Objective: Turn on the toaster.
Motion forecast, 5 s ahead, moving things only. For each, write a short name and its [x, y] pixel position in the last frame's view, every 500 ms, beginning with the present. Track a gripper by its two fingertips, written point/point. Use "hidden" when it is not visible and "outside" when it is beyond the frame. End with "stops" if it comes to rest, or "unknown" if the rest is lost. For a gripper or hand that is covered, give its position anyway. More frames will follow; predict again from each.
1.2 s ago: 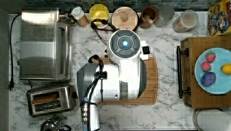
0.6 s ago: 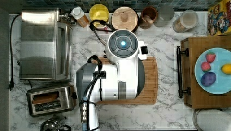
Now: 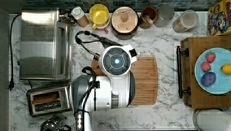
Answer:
gripper: [110, 64]/[107, 63] [100, 75]/[97, 74] [91, 84]/[88, 84] [87, 90]/[84, 90] [84, 96]/[81, 97] [78, 98]/[75, 98] [78, 97]/[75, 98] [79, 97]/[76, 98] [80, 96]/[78, 96] stops

